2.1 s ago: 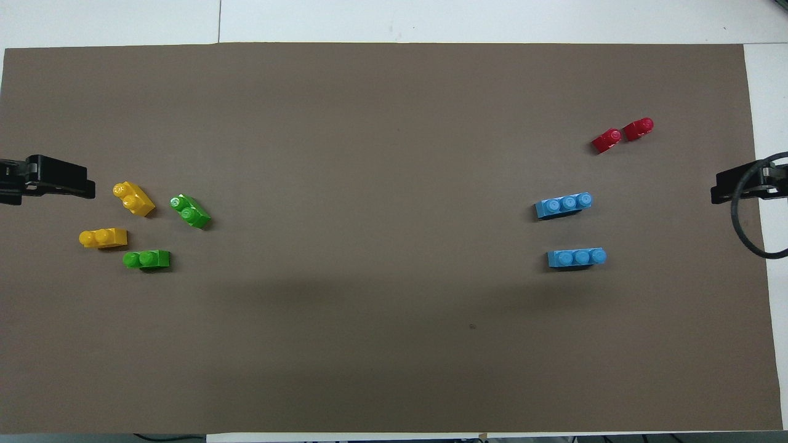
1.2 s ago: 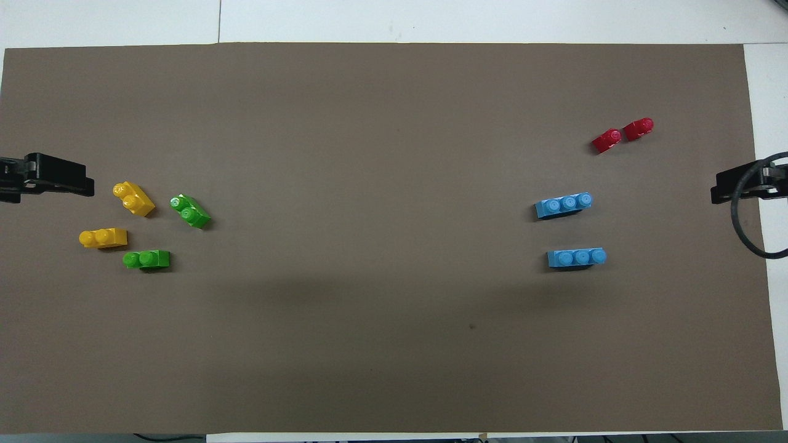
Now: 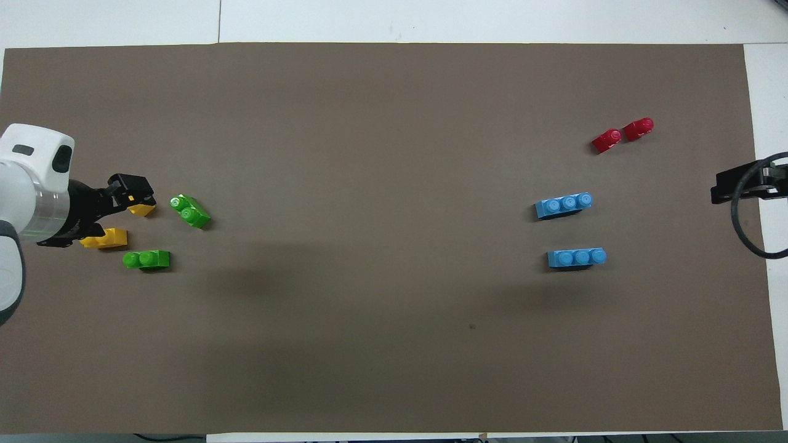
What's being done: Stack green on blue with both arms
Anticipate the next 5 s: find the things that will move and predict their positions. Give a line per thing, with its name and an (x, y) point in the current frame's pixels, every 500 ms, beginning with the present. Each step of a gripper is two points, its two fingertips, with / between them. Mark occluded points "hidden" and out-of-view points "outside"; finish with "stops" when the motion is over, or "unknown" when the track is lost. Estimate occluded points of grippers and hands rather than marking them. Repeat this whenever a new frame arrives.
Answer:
green toy brick: (190, 210) (190, 210) (190, 210) (190, 210) (190, 210) (190, 212) (188, 209) (169, 189) (147, 177) (138, 186) (146, 194)
robot's left gripper: (148, 198)/(101, 227) (174, 189)/(141, 225) (184, 188)/(157, 225) (192, 186)/(167, 221) (192, 185)/(169, 218) (189, 195)/(178, 210) (186, 193)/(177, 206) (165, 173)/(155, 187) (139, 154)/(127, 172) (134, 172)/(123, 192) (143, 178)/(132, 198)
robot's right gripper: outside/(718, 195) outside/(718, 195) outside/(718, 195) outside/(718, 195) outside/(718, 196) outside/(720, 195) outside/(727, 170) (673, 191)/(643, 142) (621, 186)/(604, 139) (601, 192)/(591, 146) (592, 210)/(581, 167)

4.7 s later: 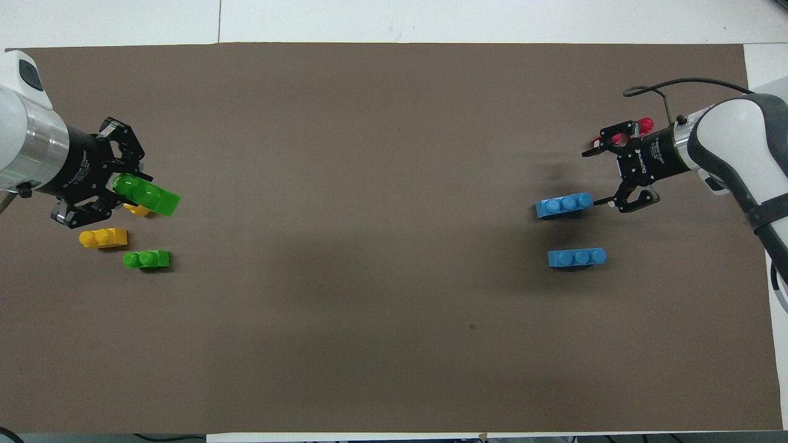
green toy brick: (146, 194) (146, 194) (146, 194) (145, 194) (146, 194) (147, 194) (148, 191) (163, 184) (222, 188) (299, 200) (352, 213)
blue toy brick: (563, 206) (563, 206) (563, 206) (563, 205) (560, 203) (555, 197) (537, 177) (475, 183) (406, 198) (393, 213) (391, 223)
robot's left gripper: (143, 177)/(132, 198) (143, 178)/(132, 198) (142, 178)/(131, 198) (142, 178)/(131, 198) (142, 178)/(131, 198) (142, 177)/(132, 198) (143, 174)/(134, 196) (151, 168)/(145, 190) (214, 177)/(210, 199) (295, 190)/(294, 210) (340, 205)/(341, 222)
robot's right gripper: (596, 200)/(585, 156) (589, 217)/(578, 174) (588, 219)/(578, 177) (584, 221)/(575, 180) (575, 210)/(571, 190) (571, 204)/(566, 189) (548, 183)/(545, 166) (461, 196)/(460, 178) (416, 210)/(416, 193) (405, 221)/(404, 205) (405, 229)/(404, 213)

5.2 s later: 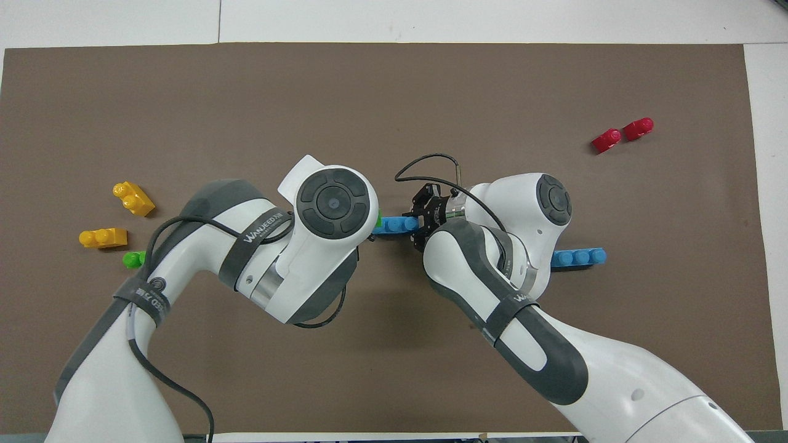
green toy brick: (364, 219) hidden hidden hidden hidden (387, 224) stops
robot's left gripper: (347, 209)/(349, 227) (365, 216)/(367, 232) (369, 217)/(371, 233) (372, 215)/(374, 231) (371, 205)/(371, 237) (329, 167)/(323, 214) (239, 137)/(222, 186) (134, 159)/(87, 198) (93, 185)/(26, 200) (90, 197)/(21, 211) (92, 192)/(23, 205)
robot's right gripper: (407, 232)/(407, 216) (407, 233)/(407, 217) (407, 233)/(407, 217) (407, 233)/(407, 217) (409, 234)/(409, 214) (444, 212)/(445, 170) (533, 186)/(515, 137) (674, 184)/(625, 156) (763, 203)/(698, 195) (779, 201)/(710, 195) (782, 194)/(713, 188)

